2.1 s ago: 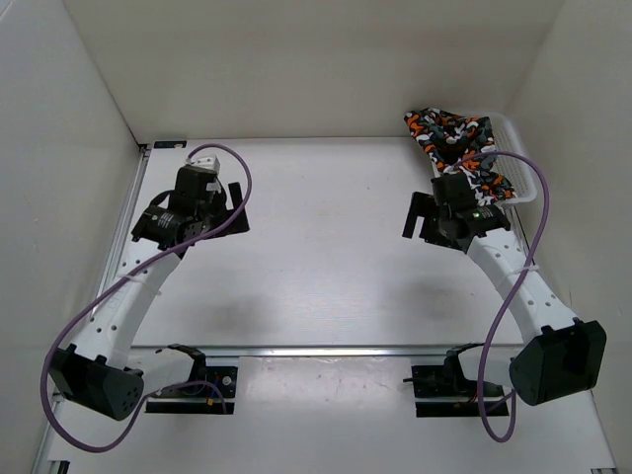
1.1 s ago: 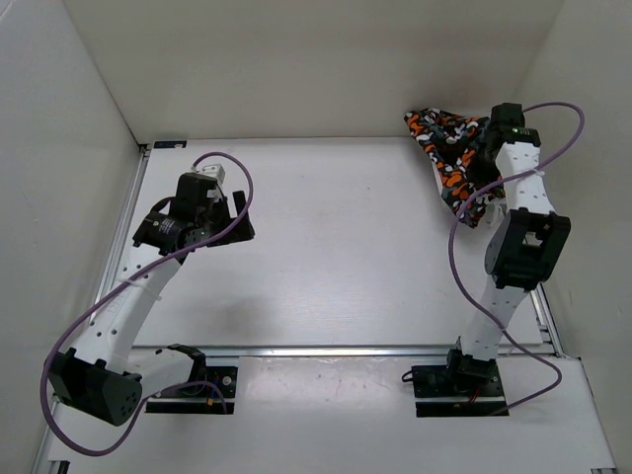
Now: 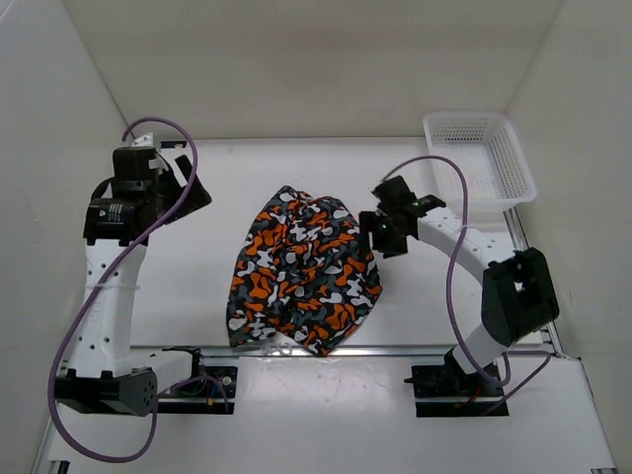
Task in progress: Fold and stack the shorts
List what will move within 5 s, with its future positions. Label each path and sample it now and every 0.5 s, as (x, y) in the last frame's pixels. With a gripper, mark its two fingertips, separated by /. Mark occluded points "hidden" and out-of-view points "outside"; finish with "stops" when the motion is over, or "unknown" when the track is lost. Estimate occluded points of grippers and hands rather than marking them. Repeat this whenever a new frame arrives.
orange camouflage shorts: (303, 272) (300, 272) (303, 260) (317, 235) (334, 236) (328, 234) (329, 221) (352, 176) (369, 208) (374, 211) (377, 212)
robot's left gripper: (176, 212)/(209, 196) (223, 291)/(252, 277) (250, 273)/(250, 273) (265, 231)/(269, 231) (265, 241)/(287, 239) (242, 249)/(269, 238) (266, 227)/(266, 227) (253, 150)/(253, 150) (277, 249)/(304, 240) (294, 230)/(319, 219) (307, 219)/(312, 217)
robot's right gripper: (358, 255)/(381, 255) (319, 297)/(349, 290) (324, 317)/(326, 317) (380, 246)/(380, 246) (392, 233)/(406, 236) (317, 316)/(346, 311) (334, 293)/(334, 293) (399, 177)/(399, 177) (411, 255)/(411, 255) (420, 253)/(420, 253) (428, 255)/(428, 255)

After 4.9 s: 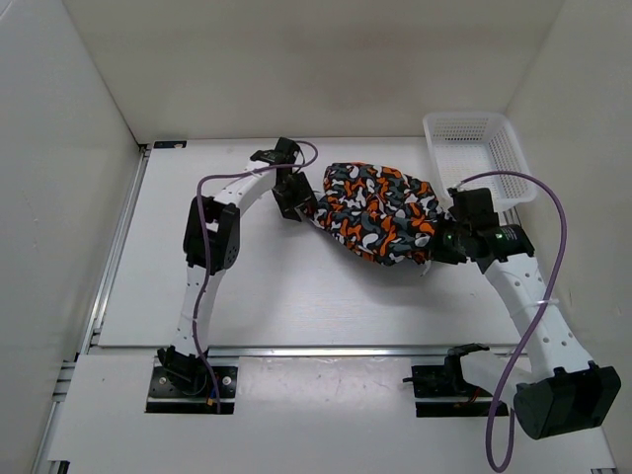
orange camouflage shorts: (378, 212) (373, 210) (342, 145) (323, 210) (320, 212) (314, 207) (306, 198) (321, 191) (327, 222) (325, 233) (325, 233)
robot's left gripper: (301, 221)/(317, 212) (299, 210)/(299, 210) (222, 108)/(222, 108) (248, 264)/(248, 264) (243, 246)/(243, 246) (238, 245)/(238, 245) (235, 247)/(235, 247) (235, 200)/(235, 200) (238, 276)/(244, 272) (209, 293)/(232, 271) (227, 290)/(227, 290)
robot's right gripper: (428, 254)/(428, 254) (425, 249)/(425, 249) (415, 131)/(415, 131) (396, 271)/(415, 280) (377, 270)/(392, 279) (365, 249)/(379, 257) (373, 243)/(373, 243) (400, 184)/(400, 184) (410, 267)/(426, 273) (404, 296)/(418, 305) (393, 293)/(405, 306)

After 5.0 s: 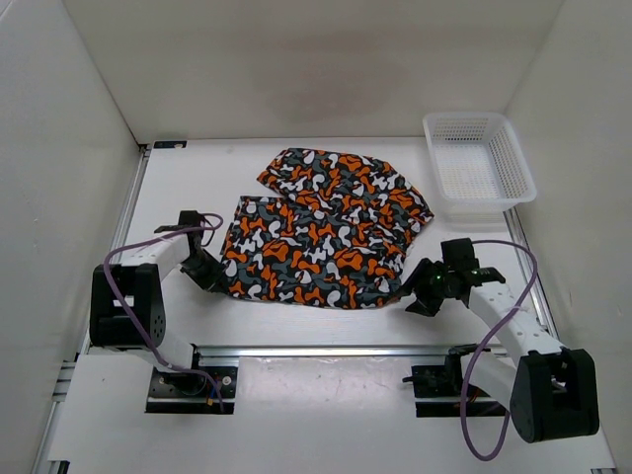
orange camouflage shorts: (325, 233) (324, 232) (322, 195) (298, 204) (254, 245) (232, 257) (221, 252) (253, 220) (298, 183) (350, 168) (338, 252)
robot's left gripper: (227, 291)/(227, 291) (227, 287)/(227, 287) (219, 221)/(219, 221) (166, 143)/(166, 143) (68, 170)/(68, 170) (176, 118)/(176, 118) (193, 129)/(193, 129) (253, 112)/(253, 112) (257, 111)/(257, 111) (252, 97)/(252, 97) (228, 187)/(228, 187)
robot's right gripper: (394, 295)/(406, 307) (377, 290)/(382, 297) (394, 216)/(394, 216) (417, 169)/(417, 169) (476, 201)/(476, 201) (411, 194)/(411, 194) (340, 226)/(345, 226) (297, 249)/(319, 246) (300, 245)/(300, 245) (362, 179)/(367, 179) (360, 261)/(384, 259)

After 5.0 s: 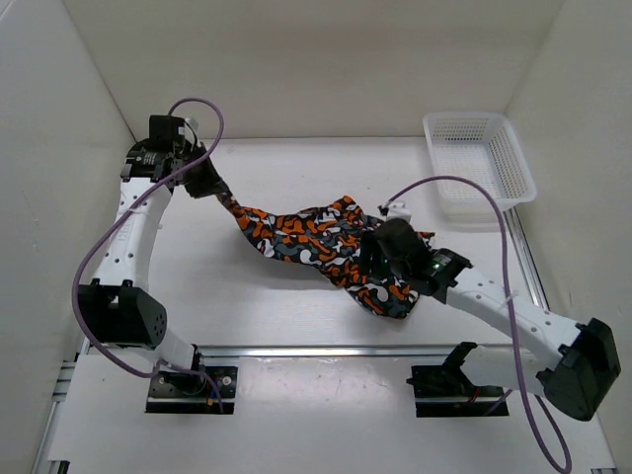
orange camouflage shorts: (338, 252) (334, 252) (332, 250) (341, 207) (332, 223) (331, 232) (329, 232) (328, 231) (330, 231) (330, 235) (328, 238)
robot's left gripper: (228, 187)/(228, 187) (213, 240)/(213, 240) (214, 245)/(214, 245) (208, 187)/(208, 187) (214, 241)/(214, 241) (218, 254)/(218, 254) (218, 253)/(218, 253) (218, 254)/(218, 254) (216, 244)/(216, 244) (220, 259)/(220, 259) (220, 258)/(220, 258)
robot's right gripper: (360, 260)/(384, 259) (381, 239)/(399, 247) (366, 248)/(377, 252) (372, 184)/(372, 184) (391, 251)/(411, 257) (365, 216)/(382, 227) (348, 234)/(361, 248) (354, 233)/(354, 233) (361, 234)/(361, 234) (362, 293)/(381, 306) (362, 290)/(381, 304)

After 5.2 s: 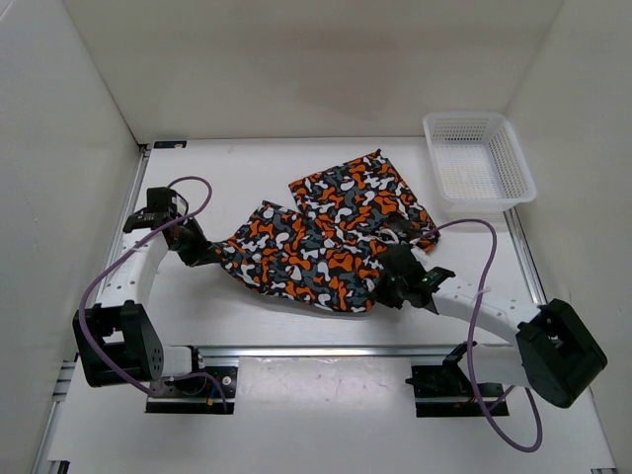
orange camouflage shorts: (328, 238) (328, 199) (314, 193) (298, 258) (299, 266) (293, 233) (301, 248) (314, 265) (324, 270) stops
robot's left gripper: (220, 258)/(220, 258) (200, 188)/(200, 188) (118, 143)/(118, 143) (112, 149)/(112, 149) (196, 154)/(196, 154) (198, 146)/(198, 146) (204, 186)/(204, 186) (236, 271)/(236, 271) (233, 301)/(253, 288) (240, 311)/(261, 299) (257, 322)/(257, 322)
robot's right gripper: (371, 294)/(373, 295) (389, 182)/(389, 182) (452, 160)/(452, 160) (468, 172)/(468, 172) (383, 175)/(383, 175) (356, 168)/(356, 169) (375, 189)/(375, 189) (404, 249)/(404, 249) (414, 247)/(430, 259) (418, 248)/(431, 257) (422, 251)/(422, 251)

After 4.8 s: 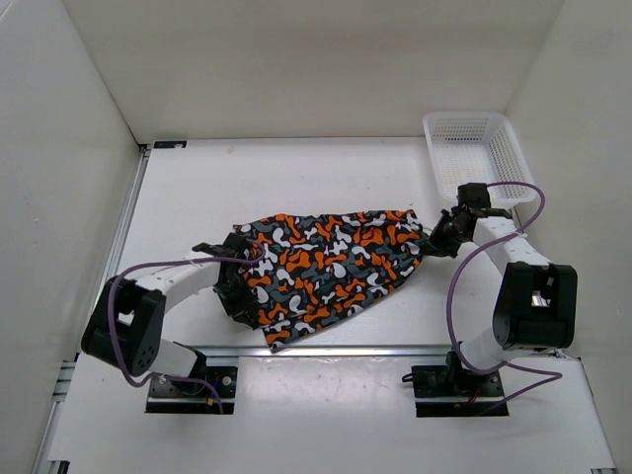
orange camouflage shorts: (325, 270) (321, 258) (308, 238) (306, 237) (307, 241) (308, 244) (307, 243) (326, 250) (334, 255) (318, 255) (304, 264)
robot's left gripper: (252, 324)/(256, 321) (252, 297)/(252, 297) (215, 219)/(215, 219) (214, 224)/(214, 224) (223, 291)/(230, 287) (221, 251)/(239, 241) (229, 260)/(243, 252) (252, 285)/(266, 279) (247, 264)/(250, 262) stops
robot's right gripper: (423, 251)/(423, 251) (408, 256)/(408, 256) (393, 236)/(393, 236) (399, 220)/(399, 220) (397, 248)/(409, 256) (392, 239)/(414, 251) (400, 251)/(400, 251) (424, 247)/(424, 247) (427, 227)/(428, 227) (376, 213)/(376, 213) (304, 232)/(304, 232)

